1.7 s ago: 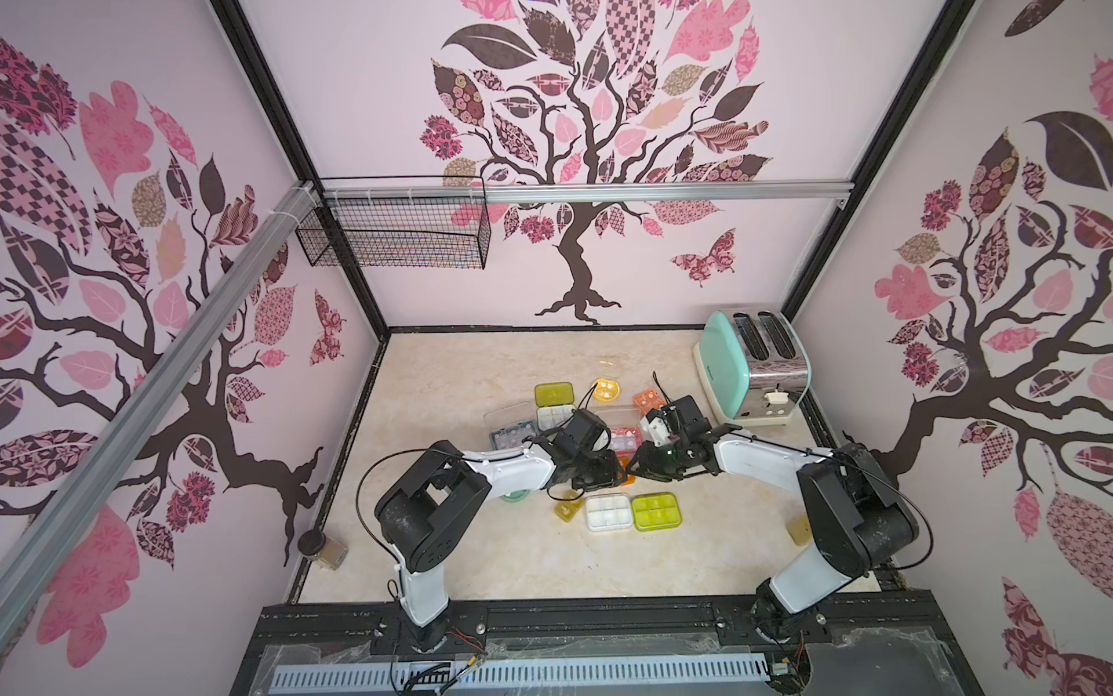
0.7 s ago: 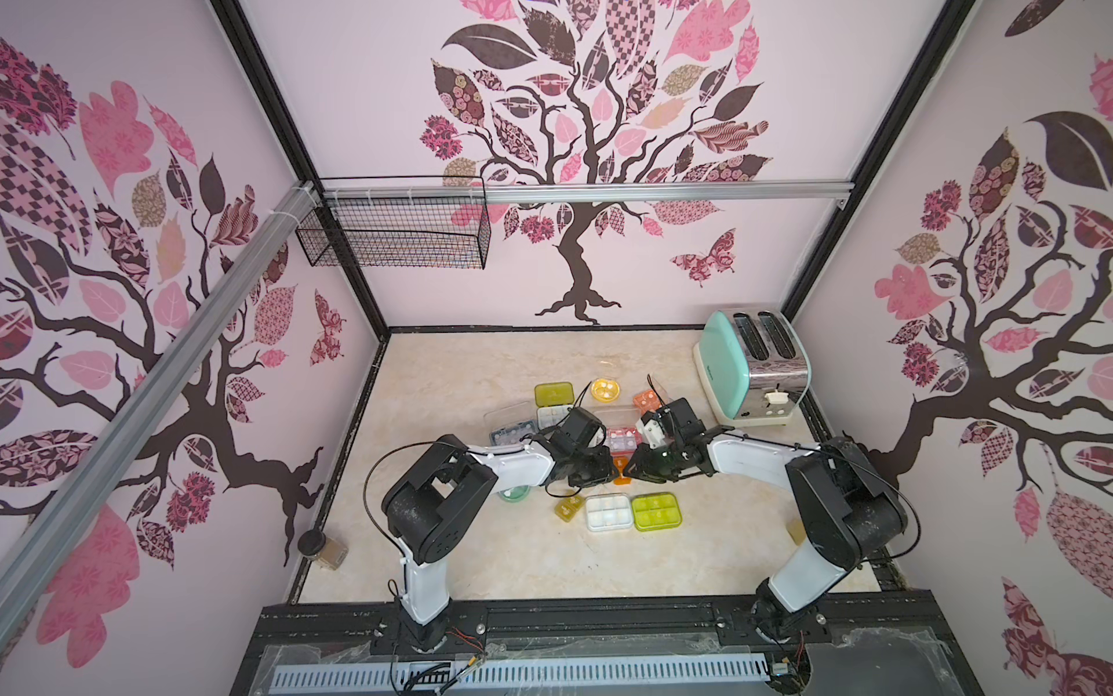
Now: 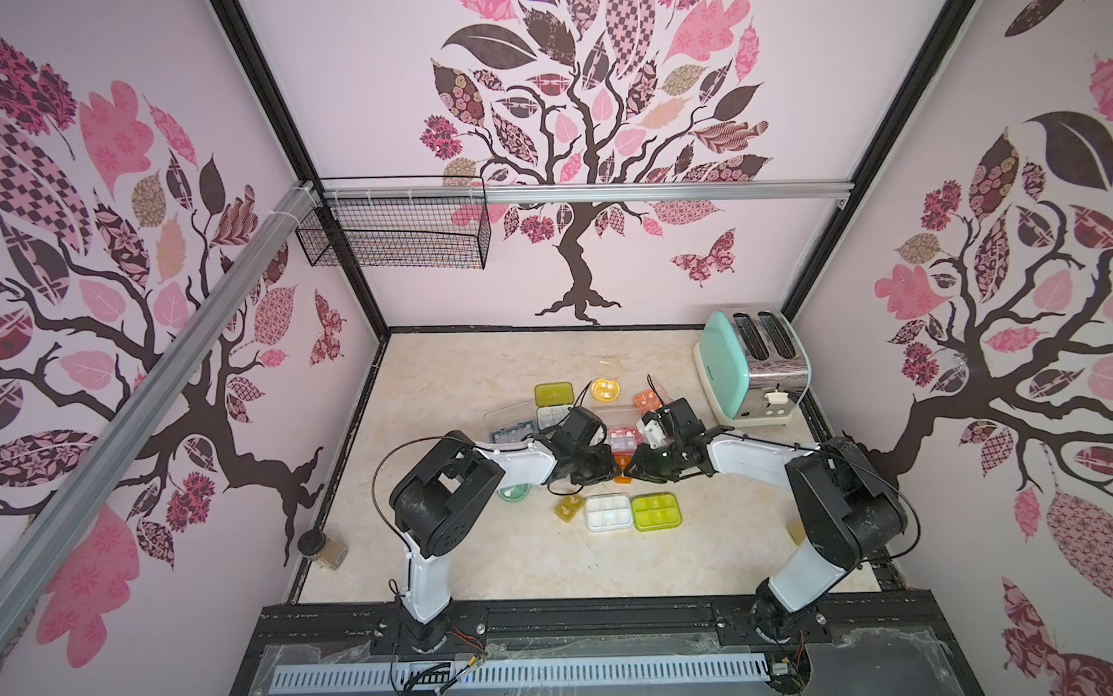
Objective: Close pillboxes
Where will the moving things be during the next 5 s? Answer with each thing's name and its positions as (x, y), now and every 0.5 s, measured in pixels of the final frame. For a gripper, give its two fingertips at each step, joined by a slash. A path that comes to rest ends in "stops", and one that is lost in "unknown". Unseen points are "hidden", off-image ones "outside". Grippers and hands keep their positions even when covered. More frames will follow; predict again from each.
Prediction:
small orange pillbox: (623, 468) (622, 468) (621, 468) (621, 468) (621, 468) (621, 468) (622, 467) (623, 465) (643, 472) (683, 492) (688, 501)
robot's left gripper: (613, 474)/(620, 472) (614, 472)/(619, 470) (608, 477)/(619, 475) (595, 453)/(610, 453) (561, 485)/(577, 488) (553, 489)/(567, 491) (550, 491)/(565, 492) (552, 491)/(566, 493) (555, 491)/(569, 492) (555, 492)/(569, 493) (555, 503)/(568, 503)
robot's right gripper: (623, 472)/(630, 473) (623, 472)/(630, 473) (620, 471)/(630, 473) (616, 454)/(647, 455) (605, 462)/(640, 458) (603, 471)/(631, 466) (607, 471)/(628, 467) (609, 468)/(627, 465) (621, 458)/(638, 456) (674, 496)/(692, 495) (677, 501)/(695, 500)

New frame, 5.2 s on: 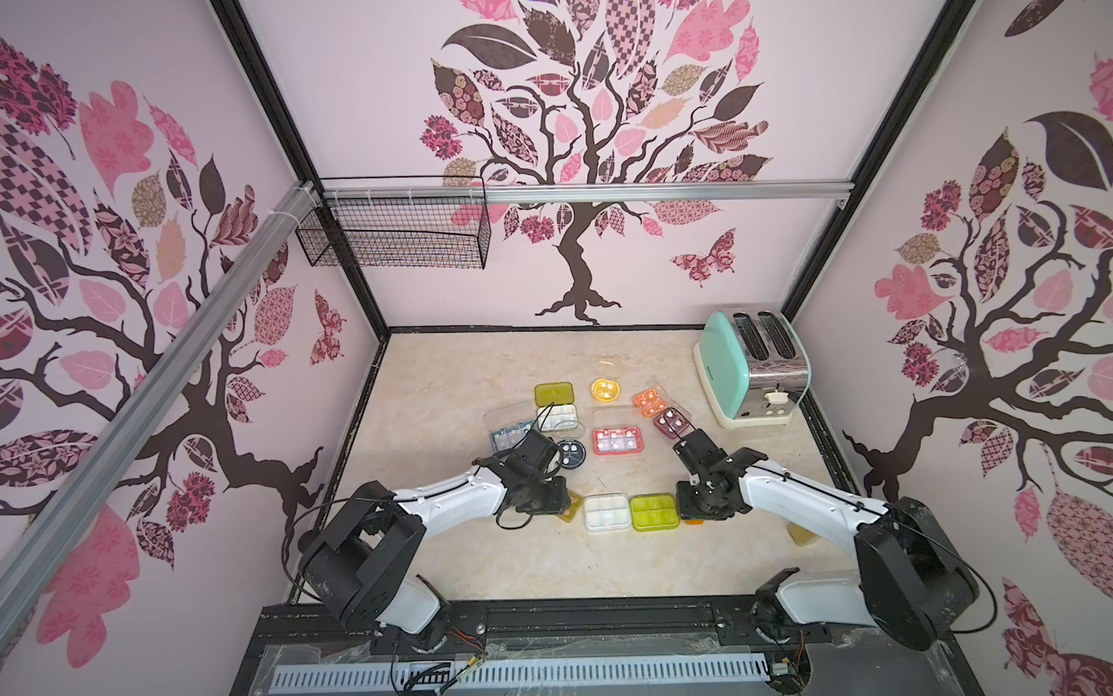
robot's left gripper: (557, 505)/(570, 504) (564, 513)/(575, 512) (560, 510)/(572, 510) (524, 479)/(538, 477) (487, 491)/(499, 483) (494, 504)/(504, 496) (501, 506)/(511, 499) stops
robot's right gripper: (681, 509)/(699, 509) (678, 515)/(701, 515) (676, 510)/(706, 511) (654, 476)/(691, 475) (601, 444)/(627, 436) (540, 441)/(560, 429) (512, 443)/(528, 432) (502, 448)/(518, 436) (501, 457)/(513, 447) stops

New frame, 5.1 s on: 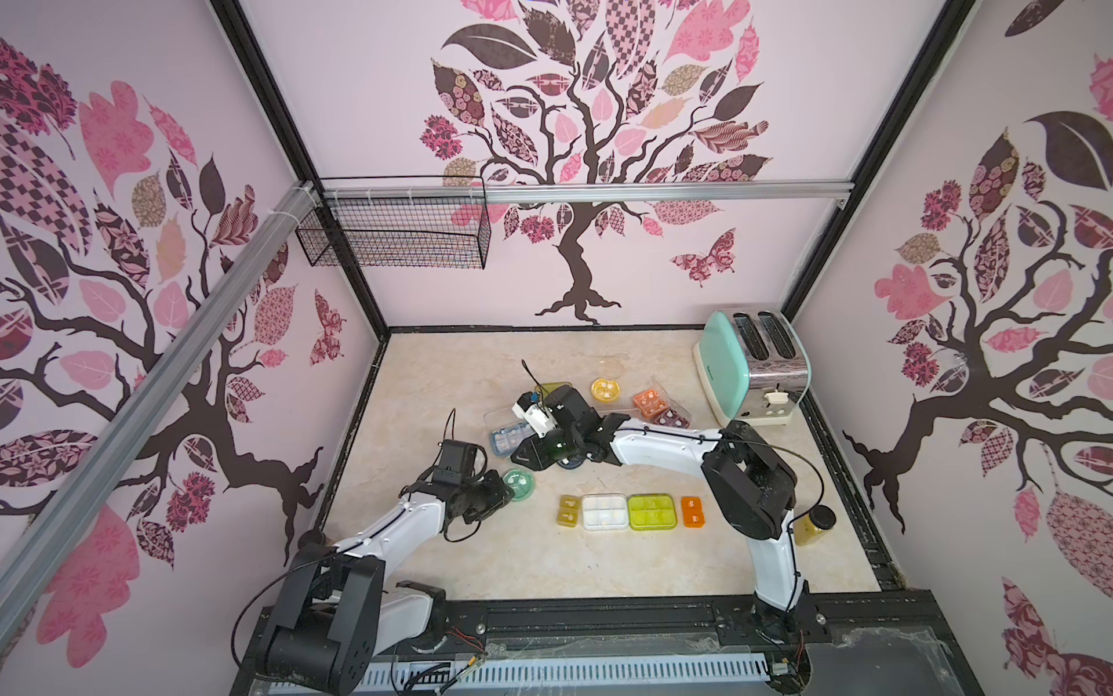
robot's left gripper: (505, 500)/(514, 494) (512, 498)/(521, 493) (506, 489)/(519, 481) (500, 477)/(518, 467) (501, 490)/(517, 481) (505, 486)/(518, 479) (510, 485)/(521, 478) (511, 485)/(522, 479) (502, 496)/(520, 488) (508, 465)/(531, 459) (514, 469)/(532, 464)
robot's right gripper: (509, 458)/(516, 453) (513, 470)/(519, 467) (516, 472)/(523, 469) (518, 467)/(537, 461) (520, 475)/(537, 471) (522, 478)/(535, 475) (526, 481)/(538, 478) (528, 481)/(539, 478) (532, 476)/(550, 470) (576, 478)/(596, 472) (588, 483)/(608, 478)

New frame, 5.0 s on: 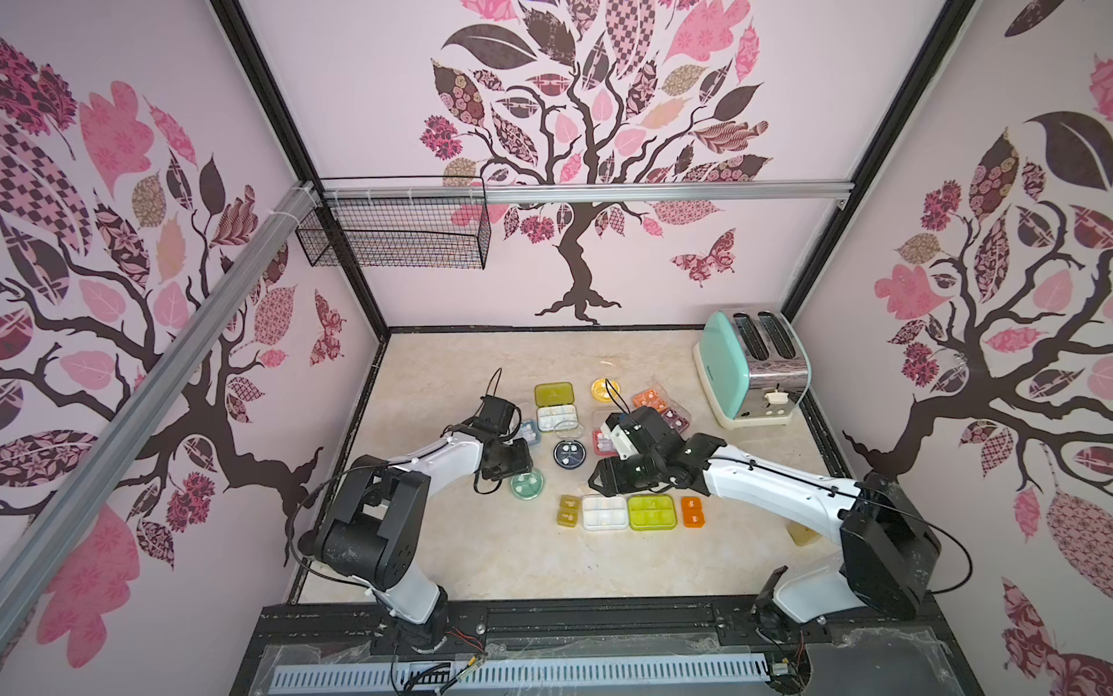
round mint-green pillbox: (527, 484) (531, 497) (544, 519) stops
robot's left gripper: (514, 469)/(532, 464) (521, 481)/(537, 477) (536, 501)/(553, 495) (538, 463)/(557, 458) (542, 447)/(558, 442) (543, 449)/(557, 446) (547, 452)/(558, 450) (541, 463)/(549, 463) (546, 472)/(553, 472) (551, 467)/(564, 469) (545, 424)/(559, 424)

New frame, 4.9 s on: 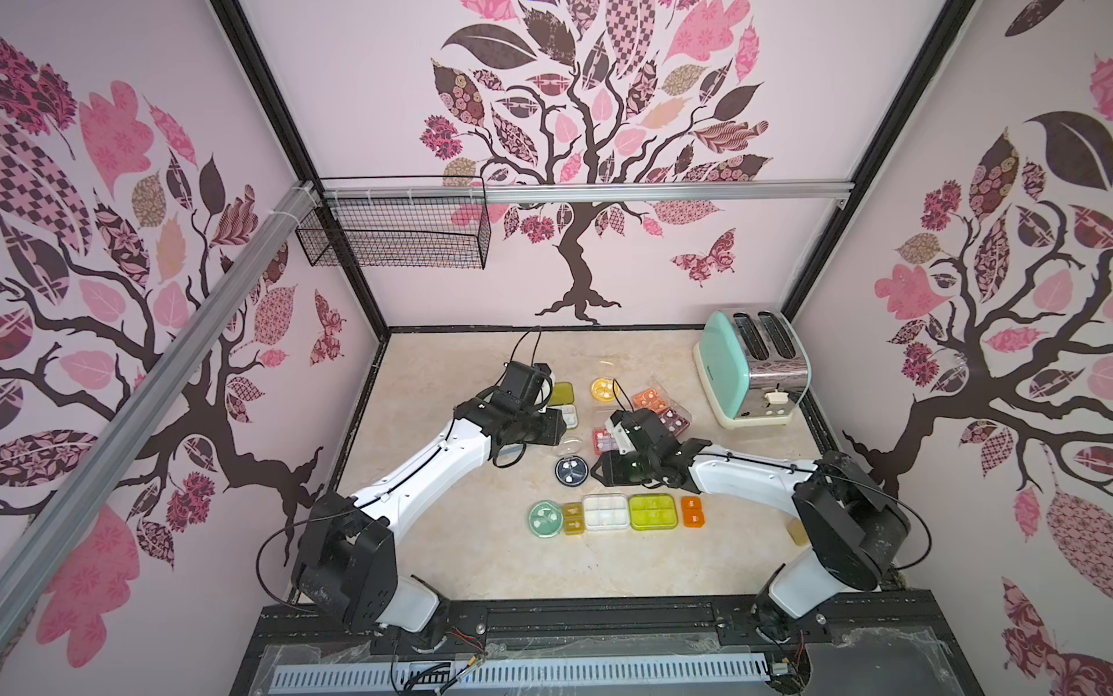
round navy-blue pillbox: (570, 470) (570, 470) (570, 470) (570, 470) (568, 475) (567, 485) stops
robot's left gripper: (548, 427)/(565, 429) (550, 426)/(562, 425) (559, 434)/(571, 433) (564, 441)/(574, 440) (565, 453)/(575, 453) (570, 463)/(578, 462) (565, 468)/(574, 467) (531, 470)/(541, 468) (534, 483)/(558, 476) (538, 485)/(561, 479) (543, 491)/(562, 486)
robot's right gripper: (590, 472)/(603, 471) (581, 480)/(589, 478) (579, 481)/(586, 480) (579, 480)/(585, 479) (578, 479)/(583, 478) (588, 470)/(597, 470) (593, 478)/(602, 478) (585, 486)/(597, 485) (567, 469)/(585, 466) (567, 476)/(585, 473) (565, 483)/(581, 480)

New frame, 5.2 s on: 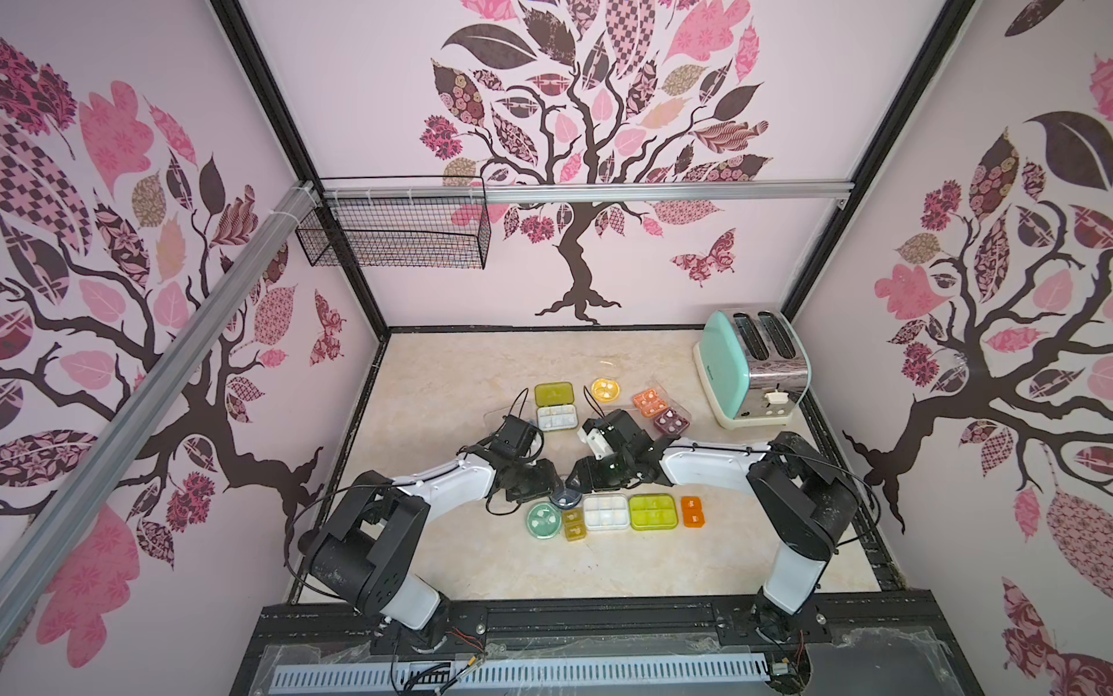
round navy-blue pillbox: (565, 492) (567, 492) (567, 492) (562, 484) (562, 484) (562, 484) (561, 484) (542, 487) (523, 493) (513, 499) (513, 499)
robot's left gripper: (544, 492)/(562, 488) (550, 494)/(564, 490) (552, 491)/(565, 487) (550, 475)/(562, 472) (537, 471)/(555, 467) (525, 477)/(549, 472) (523, 473)/(549, 468) (509, 470)/(535, 465) (486, 479)/(503, 470) (508, 464)/(522, 459) (519, 475)/(531, 472)
robot's right gripper: (565, 484)/(581, 481) (565, 487)/(579, 485) (568, 488)/(580, 486) (563, 477)/(575, 476) (562, 468)/(580, 465) (567, 472)/(586, 469) (564, 476)/(580, 473) (539, 478)/(553, 475) (513, 493)/(526, 489) (535, 468)/(551, 464) (565, 466)/(581, 462)

